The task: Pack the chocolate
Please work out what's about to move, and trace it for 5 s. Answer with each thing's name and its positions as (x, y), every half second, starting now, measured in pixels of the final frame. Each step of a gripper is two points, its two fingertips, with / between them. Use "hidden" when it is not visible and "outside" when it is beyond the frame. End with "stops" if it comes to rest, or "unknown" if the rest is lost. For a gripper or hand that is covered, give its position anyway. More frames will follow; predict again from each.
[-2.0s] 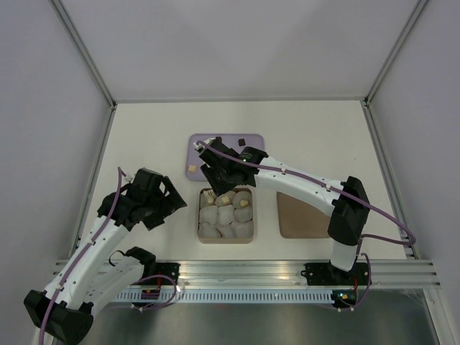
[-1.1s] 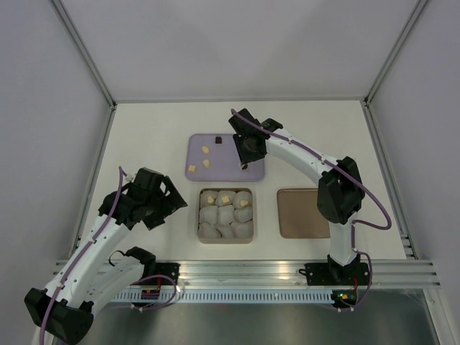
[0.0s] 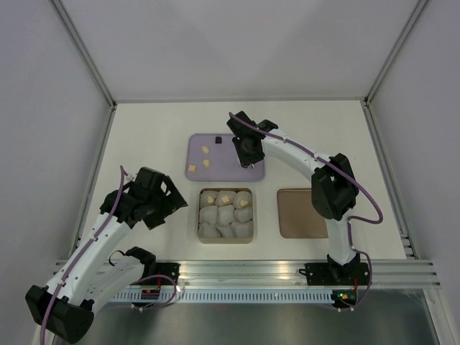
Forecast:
round dark chocolate: (244, 166) (244, 166) (244, 166) (242, 174) (236, 194) (240, 207) hidden hidden hidden (244, 217) (244, 217)
small tongs with white tips: (247, 161) (248, 160) (249, 161) (248, 170) (244, 194) (248, 207) (248, 212) (247, 213) (245, 213) (241, 204) (234, 168)
robot's left gripper: (164, 220)/(185, 204) (165, 219)/(186, 203) (165, 218)/(186, 203) (166, 219)/(187, 203) (171, 227)/(192, 211) (171, 232)/(193, 216) (170, 234)/(191, 217) (170, 233)/(192, 217) (170, 232)/(191, 215) (170, 231)/(191, 215) (170, 227)/(192, 211)
robot's right gripper: (246, 164)/(252, 162) (247, 164)/(253, 162) (249, 166)/(254, 165) (250, 162)/(254, 161) (242, 198)/(247, 195) (248, 212)/(253, 209) (249, 217)/(254, 214) (248, 218)/(252, 215) (246, 217)/(251, 214) (242, 213)/(249, 210) (232, 172)/(239, 170)

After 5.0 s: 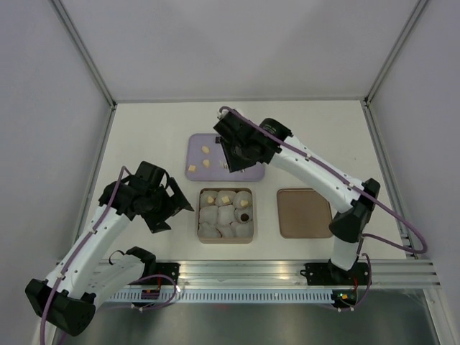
square dark chocolate: hidden hidden hidden hidden (237, 156) (222, 206) hidden hidden hidden (229, 218) (229, 218)
small tongs with white tips: (233, 165) (244, 143) (242, 141) (244, 144) (244, 157) (230, 209) (233, 215) (232, 217) (230, 214) (228, 189) (224, 146)
robot's right gripper: (232, 168)/(239, 166) (246, 148)/(252, 146) (241, 144)/(248, 143) (242, 145)/(247, 144) (243, 158)/(248, 157) (230, 215)/(234, 212) (232, 219)/(237, 217) (230, 220)/(234, 217) (229, 221)/(236, 216) (221, 195)/(227, 192) (221, 138)/(229, 136)

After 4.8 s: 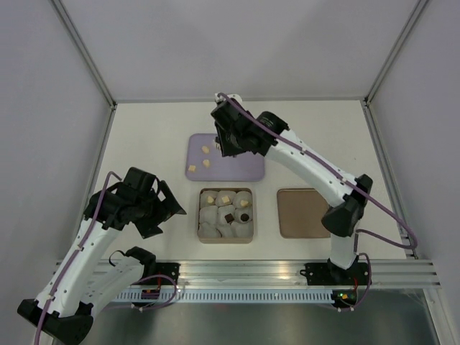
square dark chocolate: (218, 140) hidden hidden hidden (221, 146) (204, 206) hidden hidden hidden (211, 217) (211, 217)
small tongs with white tips: (226, 147) (221, 144) (218, 143) (220, 142) (227, 147) (212, 207) (212, 214) (213, 217) (212, 217) (211, 207) (212, 167)
robot's right gripper: (223, 150)/(230, 149) (218, 145)/(225, 143) (217, 145)/(224, 144) (220, 142)/(223, 142) (226, 148)/(231, 147) (210, 208)/(214, 206) (212, 216)/(216, 214) (214, 218)/(218, 216) (213, 218)/(218, 215) (212, 212)/(217, 209) (212, 163)/(219, 161)

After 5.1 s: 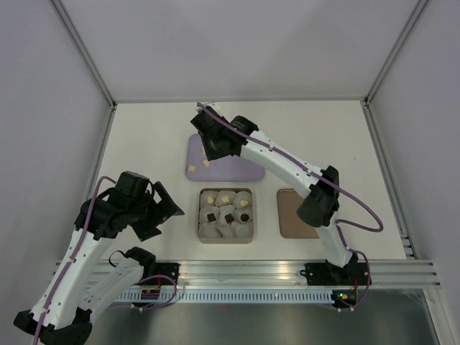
heart-shaped white chocolate: (206, 163) hidden hidden (206, 156) (230, 186) (240, 223) (243, 230) hidden hidden (244, 232) (244, 232)
small tongs with white tips: (212, 153) (209, 159) (209, 161) (213, 156) (237, 186) (248, 222) (251, 228) (249, 229) (247, 226) (222, 194) (212, 153)
robot's right gripper: (211, 156)/(218, 153) (210, 164)/(216, 161) (209, 165)/(214, 163) (212, 160)/(217, 158) (243, 206)/(248, 203) (245, 225)/(250, 222) (251, 232)/(255, 229) (248, 233)/(253, 230) (246, 231)/(253, 227) (224, 198)/(231, 195) (207, 150)/(213, 147)

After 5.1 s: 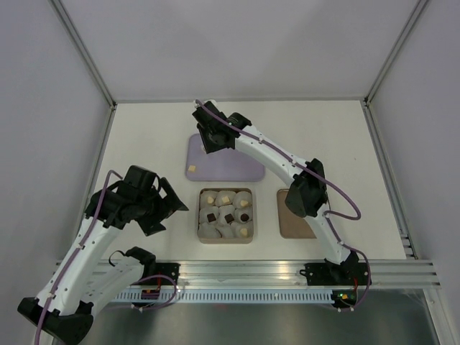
oval white chocolate: (206, 149) hidden hidden (205, 144) (215, 175) (220, 218) (223, 228) (224, 231) (227, 231) stops
small tongs with white tips: (211, 147) (207, 151) (208, 149) (213, 146) (225, 179) (231, 219) (233, 227) (234, 230) (235, 228) (230, 223) (214, 200)
robot's right gripper: (209, 149)/(215, 147) (206, 154)/(213, 152) (209, 153)/(212, 152) (213, 148)/(217, 147) (225, 196)/(229, 194) (237, 222)/(240, 219) (237, 233)/(240, 230) (235, 234)/(238, 231) (236, 230)/(240, 228) (231, 228)/(238, 223) (213, 200)/(219, 196)

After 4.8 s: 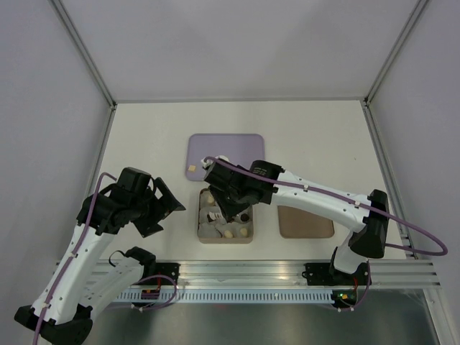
square white chocolate: (192, 168) hidden (192, 168) (192, 167) (194, 163) (200, 198) (205, 229) (206, 231) (207, 233) stops
small tongs with white tips: (224, 215) (193, 169) (198, 166) (199, 165) (202, 163) (210, 198) (215, 228) (216, 229) (215, 229) (214, 223) (215, 209)
robot's right gripper: (224, 215)/(230, 211) (192, 172)/(198, 169) (200, 167)/(206, 164) (199, 168)/(204, 164) (200, 168)/(204, 165) (210, 193)/(214, 190) (220, 229)/(224, 226) (216, 231)/(220, 228) (215, 232)/(219, 228) (215, 230)/(220, 225) (235, 179)/(242, 177)

